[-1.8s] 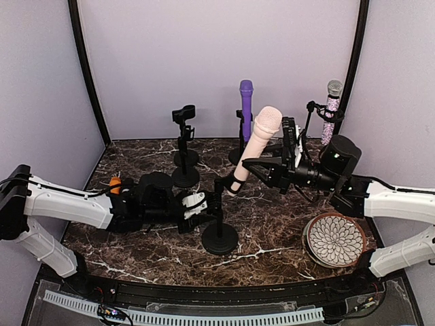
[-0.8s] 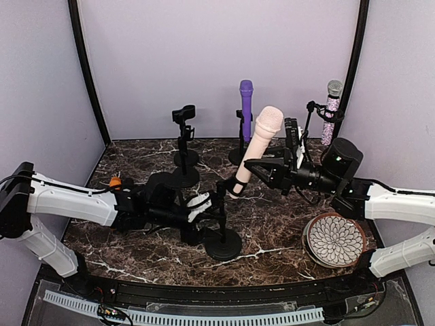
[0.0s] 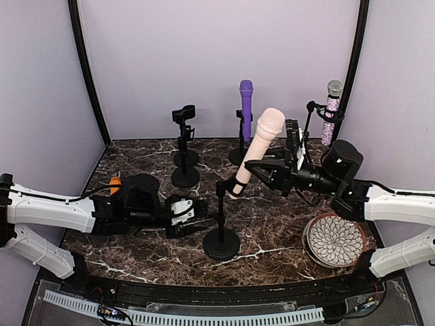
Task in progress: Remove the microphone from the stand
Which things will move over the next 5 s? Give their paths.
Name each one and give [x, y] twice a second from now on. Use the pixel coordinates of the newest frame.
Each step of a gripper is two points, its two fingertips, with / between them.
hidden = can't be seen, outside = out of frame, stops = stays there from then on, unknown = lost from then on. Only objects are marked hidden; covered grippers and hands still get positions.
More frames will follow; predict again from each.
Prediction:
pink microphone: [257, 151] [257, 151] [258, 152] [258, 152] [258, 153] [257, 156] [256, 161] [253, 170] [253, 174] stops
black microphone stand with ring clip: [224, 224] [224, 224] [224, 225] [226, 226] [229, 227] [231, 229] [231, 230] [232, 232] stops
robot's left gripper: [205, 209]/[206, 228] [211, 213]/[212, 227] [211, 216]/[212, 221] [213, 220]/[213, 223] [215, 224]/[216, 225] [216, 227]/[219, 229] [196, 192]/[205, 207] [204, 187]/[212, 205] [219, 189]/[224, 207] [228, 197]/[230, 211] [231, 205]/[231, 211]
robot's right gripper: [247, 164]/[249, 156] [247, 165]/[249, 157] [247, 165]/[249, 158] [247, 167]/[248, 159] [246, 168]/[247, 159] [248, 168]/[249, 160] [246, 175]/[248, 167] [244, 185]/[246, 176] [243, 189]/[245, 181] [245, 189]/[247, 181] [247, 189]/[250, 180]

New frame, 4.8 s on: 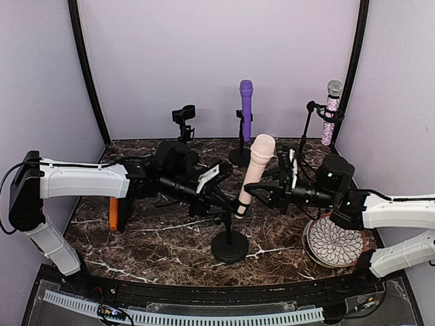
pink microphone: [255, 174] [260, 175] [266, 177] [271, 177] [277, 174] [284, 169] [293, 150] [277, 131] [243, 140] [231, 146] [213, 148]
robot's left gripper: [230, 204]/[231, 210] [234, 208]/[234, 214] [234, 208]/[235, 214] [236, 208]/[236, 214] [238, 208]/[238, 215] [238, 208]/[238, 214] [236, 204]/[238, 216] [216, 170]/[228, 197] [203, 143]/[218, 165] [223, 165]/[228, 178] [226, 169]/[228, 176]
robot's right gripper: [245, 188]/[248, 180] [249, 200]/[255, 188] [256, 185]/[261, 178] [261, 182]/[265, 177] [267, 178]/[272, 172] [272, 174]/[276, 169] [284, 158]/[289, 154] [267, 130]/[272, 125] [227, 146]/[231, 140] [220, 154]/[223, 148] [219, 154]/[223, 147]

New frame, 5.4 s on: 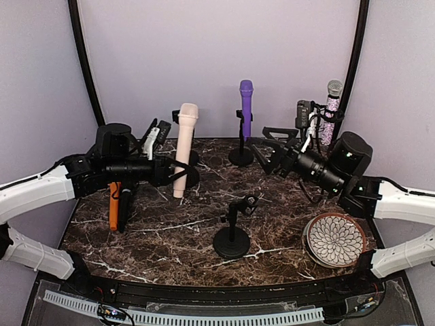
pink microphone: [184, 149] [134, 187] [136, 196] [139, 202] stops
black microphone stand with ring clip: [234, 230] [234, 230] [234, 230] [234, 230] [234, 230] [234, 230] [234, 230] [234, 230] [230, 225] [206, 201] [202, 183]
robot's left gripper: [183, 166]/[189, 168] [131, 201]/[139, 200] [131, 208]/[139, 208] [131, 212]/[143, 212] [133, 204]/[146, 205] [162, 158]/[172, 166] [222, 194]/[226, 209] [233, 201]/[236, 214] [234, 205]/[236, 212] [206, 183]/[209, 189] [200, 164]/[204, 168]
robot's right gripper: [247, 141]/[263, 131] [271, 139]/[292, 137] [272, 149]/[292, 147] [271, 152]/[291, 150] [271, 152]/[290, 151] [271, 154]/[291, 152] [269, 154]/[289, 153] [274, 151]/[292, 150] stops

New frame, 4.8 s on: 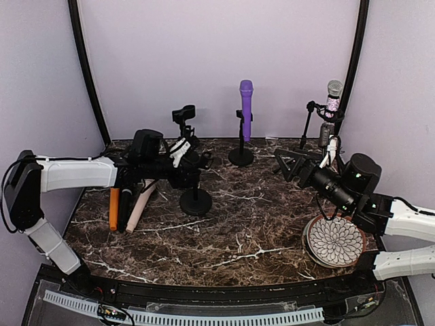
black microphone stand with ring clip: [196, 187] [213, 174] [211, 154] stops
purple microphone: [246, 109] [246, 109] [246, 109] [246, 109] [246, 109] [246, 109] [246, 109] [246, 109] [246, 113] [238, 128] [230, 143]
black microphone stand with clamp: [241, 142] [241, 142] [241, 142] [241, 142] [241, 142] [241, 142] [241, 142] [241, 142] [239, 146] [227, 168] [216, 189]
robot's left gripper: [196, 167]/[199, 172] [213, 153]/[217, 158] [210, 134]/[214, 138] [205, 123]/[218, 134] [190, 107]/[206, 117] [139, 129]/[160, 137] [127, 160]/[148, 175] [129, 161]/[149, 176] [130, 162]/[151, 178] [137, 162]/[155, 178] [159, 165]/[168, 182]
robot's right gripper: [276, 151]/[295, 151] [280, 153]/[298, 154] [281, 154]/[300, 155] [280, 157]/[302, 160] [264, 149]/[287, 150] [241, 122]/[265, 123] [238, 125]/[258, 122] [241, 119]/[255, 116] [245, 120]/[254, 118] [253, 124]/[262, 121] [225, 158]/[232, 153]

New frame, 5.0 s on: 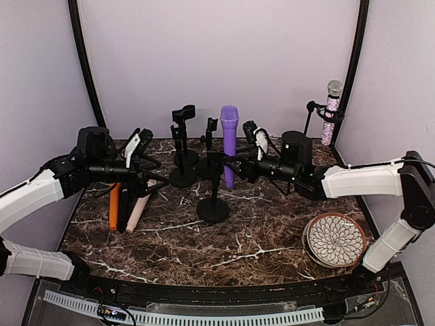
purple microphone: [230, 145] [215, 162] [211, 170] [211, 170] [212, 169] [213, 170] [213, 173] [211, 173] [211, 173] [211, 173] [215, 173]
black microphone stand with clamp: [215, 191] [205, 208] [205, 212] stops
robot's left gripper: [161, 165]/[168, 181] [178, 172]/[182, 189] [184, 164]/[188, 184] [192, 162]/[194, 186] [188, 164]/[191, 188] [185, 163]/[189, 188] [189, 172]/[192, 198] [192, 182]/[195, 202] [193, 182]/[196, 200] [195, 182]/[196, 198] [195, 186]/[196, 192]
robot's right gripper: [224, 160]/[231, 154] [212, 181]/[216, 173] [215, 190]/[224, 169] [218, 176]/[237, 161] [200, 159]/[224, 147] [197, 160]/[210, 152] [197, 169]/[207, 158] [195, 170]/[205, 159] [196, 169]/[205, 159] [196, 169]/[205, 159] [199, 168]/[209, 157]

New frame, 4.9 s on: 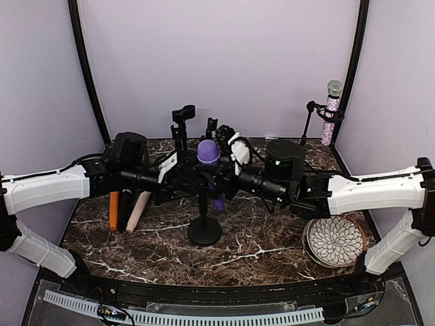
purple microphone: [213, 173] [233, 168] [243, 160] [234, 149] [221, 150] [215, 155] [215, 155] [200, 158] [171, 164] [152, 175] [155, 195]
robot's left gripper: [195, 186]/[196, 192] [194, 182]/[196, 197] [190, 170]/[195, 196] [185, 139]/[190, 163] [208, 150]/[207, 173] [216, 161]/[214, 174] [217, 163]/[215, 172] [214, 156]/[214, 164] [160, 133]/[165, 136] [150, 190]/[158, 191] [154, 207]/[162, 208]
robot's right gripper: [198, 168]/[208, 158] [228, 155]/[239, 146] [229, 156]/[241, 148] [226, 130]/[235, 121] [209, 141]/[215, 132] [206, 144]/[210, 134] [207, 142]/[211, 133] [213, 143]/[223, 125] [241, 137]/[256, 121] [247, 139]/[268, 129] [253, 143]/[274, 135]

